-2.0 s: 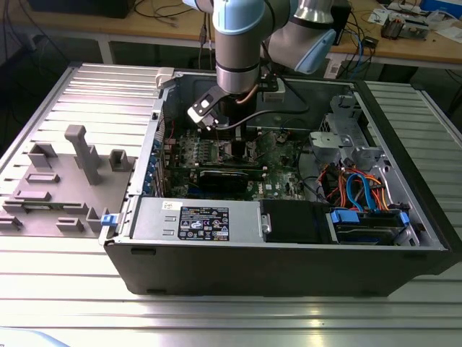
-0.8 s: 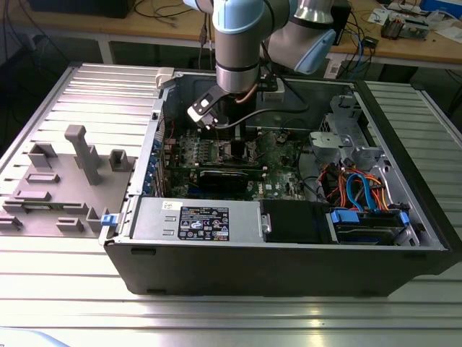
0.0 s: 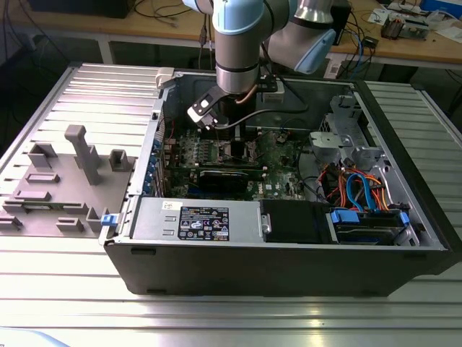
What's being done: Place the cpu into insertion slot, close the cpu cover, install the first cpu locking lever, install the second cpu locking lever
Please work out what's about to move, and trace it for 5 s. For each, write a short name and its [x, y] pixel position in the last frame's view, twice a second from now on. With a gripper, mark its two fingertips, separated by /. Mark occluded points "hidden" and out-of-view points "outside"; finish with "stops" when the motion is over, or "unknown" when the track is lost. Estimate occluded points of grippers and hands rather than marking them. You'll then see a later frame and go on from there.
gripper: [237, 162]/[236, 148] [237, 162]/[236, 148] [237, 162]/[236, 147] [237, 162]/[236, 146] [237, 161]/[236, 145] [237, 161]/[236, 145] [237, 160]/[236, 144] [237, 156]/[237, 142] [237, 150]/[237, 146] stops

